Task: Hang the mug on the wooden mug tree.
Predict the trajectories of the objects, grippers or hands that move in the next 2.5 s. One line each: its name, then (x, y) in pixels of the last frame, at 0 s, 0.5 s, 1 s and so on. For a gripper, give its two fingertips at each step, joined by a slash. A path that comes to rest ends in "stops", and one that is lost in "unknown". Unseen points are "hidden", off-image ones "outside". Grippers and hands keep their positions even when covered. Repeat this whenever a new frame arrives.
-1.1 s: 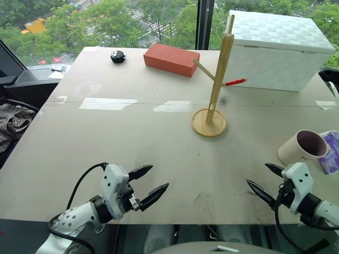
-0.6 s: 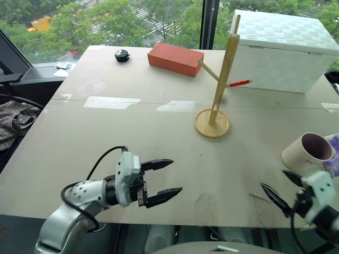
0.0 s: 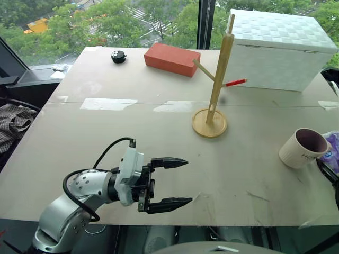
pale pink mug: (303, 148) (302, 147) (295, 143) (287, 133) (262, 103) (242, 95)
left gripper: (189, 162)/(193, 199) (181, 148)/(186, 179) (177, 149)/(182, 181) (169, 140)/(177, 170) (152, 126)/(164, 152) (148, 117)/(159, 145)
right gripper: (336, 150)/(316, 159) (330, 143)/(315, 151) (316, 138)/(303, 147) (304, 129)/(300, 134) (279, 92)/(278, 97) (254, 78)/(254, 83)

